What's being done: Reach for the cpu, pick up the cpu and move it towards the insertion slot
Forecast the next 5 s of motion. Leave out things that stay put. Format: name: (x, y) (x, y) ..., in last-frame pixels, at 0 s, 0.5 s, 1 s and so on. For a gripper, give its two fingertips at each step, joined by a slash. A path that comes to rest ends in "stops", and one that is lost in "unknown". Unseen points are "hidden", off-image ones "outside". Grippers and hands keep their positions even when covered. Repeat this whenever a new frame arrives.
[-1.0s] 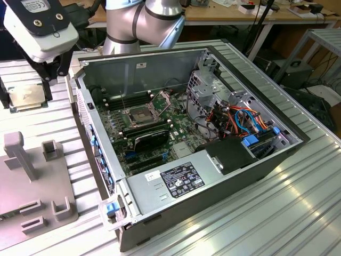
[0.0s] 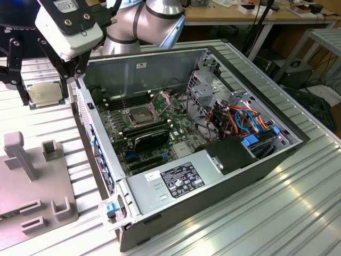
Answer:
square silver CPU chip: (46, 95) (53, 94) (60, 93) (68, 92) (74, 91) (79, 90) (81, 90) (82, 90) (82, 88) (86, 85) (92, 81)
black two-finger gripper: (26, 103)/(66, 96) (34, 102)/(73, 95) (41, 101)/(79, 94) (49, 100)/(86, 93) (56, 99)/(92, 92) (61, 98)/(97, 91) (64, 97)/(99, 90) (64, 97)/(100, 90) (64, 96)/(100, 89) (69, 93)/(103, 86) (76, 88)/(108, 83)

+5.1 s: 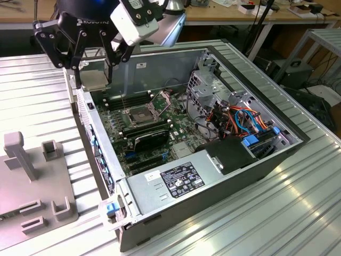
square silver CPU chip: (94, 80) (101, 77) (106, 76) (111, 75) (117, 73) (122, 72) (123, 72) (124, 71) (124, 71) (129, 71) (137, 70)
black two-finger gripper: (78, 87)/(110, 82) (85, 84)/(116, 79) (92, 82)/(121, 77) (97, 81)/(125, 76) (104, 79)/(131, 75) (109, 78)/(135, 74) (110, 78)/(136, 73) (111, 77)/(136, 73) (111, 77)/(136, 73) (116, 77)/(141, 72) (125, 75)/(150, 71)

